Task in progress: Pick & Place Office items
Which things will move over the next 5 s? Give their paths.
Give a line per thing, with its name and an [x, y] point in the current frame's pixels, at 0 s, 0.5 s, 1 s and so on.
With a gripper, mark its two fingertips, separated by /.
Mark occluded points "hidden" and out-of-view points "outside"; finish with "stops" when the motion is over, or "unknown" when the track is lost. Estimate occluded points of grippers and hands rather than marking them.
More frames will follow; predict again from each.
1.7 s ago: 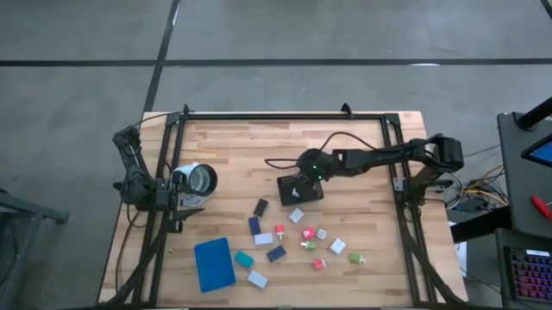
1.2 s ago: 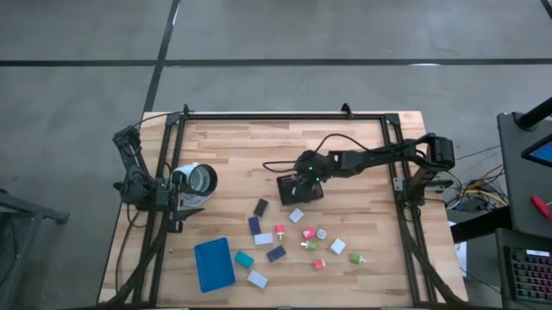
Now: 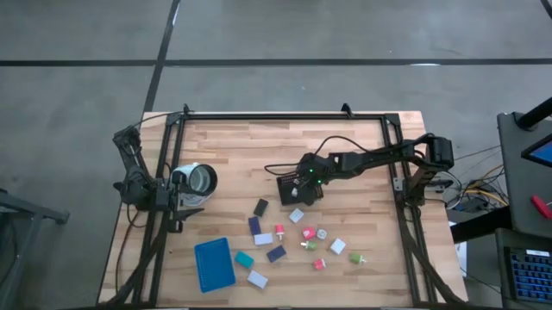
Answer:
robot's right gripper: [296, 188]/[299, 182] [295, 190]/[300, 180] [294, 190]/[298, 180] [290, 187]/[294, 176] [294, 199]/[297, 187] [304, 223]/[308, 210] [321, 238]/[325, 225] [322, 243]/[326, 230] [320, 239]/[325, 226] [318, 238]/[323, 225] [319, 235]/[322, 227]

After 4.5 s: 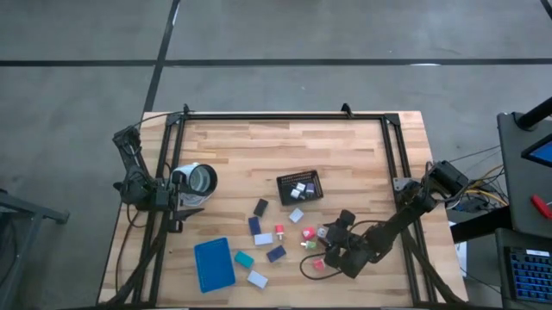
round white plug adapter: [323, 232] [323, 232] [323, 231] [324, 228] [321, 215] [311, 203] [306, 195] [300, 188] [293, 185] stops
robot's right gripper: [318, 238]/[323, 225] [319, 235]/[322, 227] [319, 234]/[321, 226] [319, 232]/[322, 224] [315, 218]/[318, 210] [307, 207]/[309, 199] [301, 198]/[304, 190] [296, 191]/[300, 184] [289, 190]/[292, 183] stops

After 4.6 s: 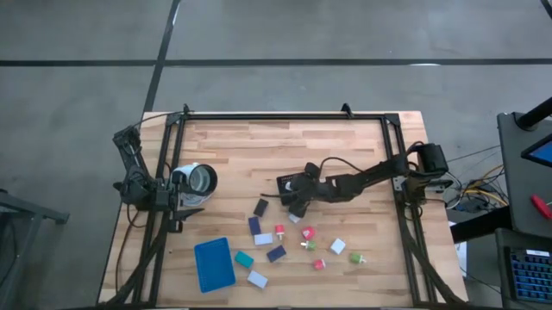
robot's right gripper: [287, 190]/[290, 183] [287, 190]/[290, 183] [286, 191]/[290, 182] [286, 192]/[290, 181] [288, 194]/[292, 182] [304, 219]/[305, 206] [301, 233]/[301, 219] [303, 242]/[304, 228] [309, 250]/[310, 237] [309, 253]/[311, 240] [309, 250]/[310, 242]

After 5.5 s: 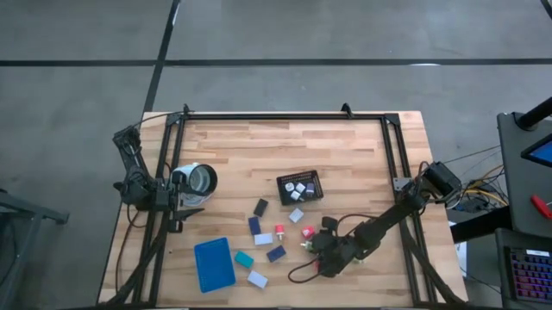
green charger: [309, 246] [307, 239] [304, 211] [305, 193] [309, 183] [312, 181] [311, 181] [309, 181] [307, 182] stops
robot's right gripper: [309, 250]/[310, 242] [304, 242]/[306, 233] [302, 216]/[306, 208] [300, 193]/[305, 187] [305, 188]/[311, 183] [308, 186]/[313, 181] [306, 185]/[311, 180] [304, 186]/[309, 181] [303, 187]/[309, 180] [300, 187]/[307, 179] [301, 184]/[307, 176]

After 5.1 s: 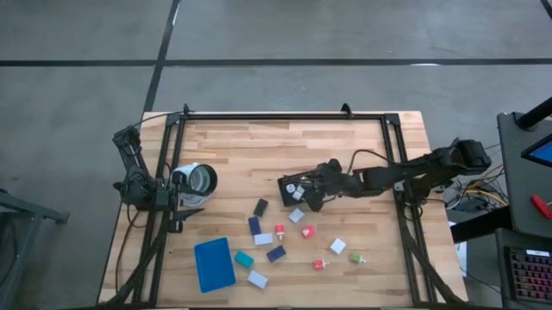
robot's right gripper: [301, 185]/[307, 176] [309, 212]/[312, 200] [315, 230]/[319, 219] [324, 249]/[328, 236] [332, 254]/[339, 243] [334, 251]/[342, 242] [333, 250]/[341, 241] [334, 250]/[342, 241] [342, 249]/[340, 238] [342, 248]/[337, 238] [344, 247]/[336, 235]

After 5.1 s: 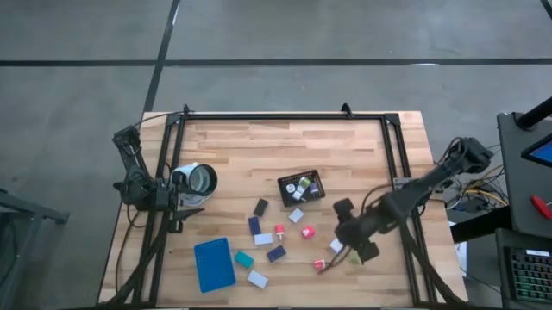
white rectangular charger: [337, 245] [337, 245] [337, 245] hidden hidden hidden hidden [326, 226] [303, 194] [304, 191] [304, 187]
robot's right gripper: [344, 243]/[338, 231] [345, 247]/[338, 235] [341, 250]/[333, 239] [338, 254]/[331, 243] [338, 254]/[330, 244] [337, 254]/[332, 245] [336, 253]/[331, 243] [324, 229]/[321, 218] [298, 199]/[300, 188] [296, 188]/[299, 178] [299, 191]/[303, 182]

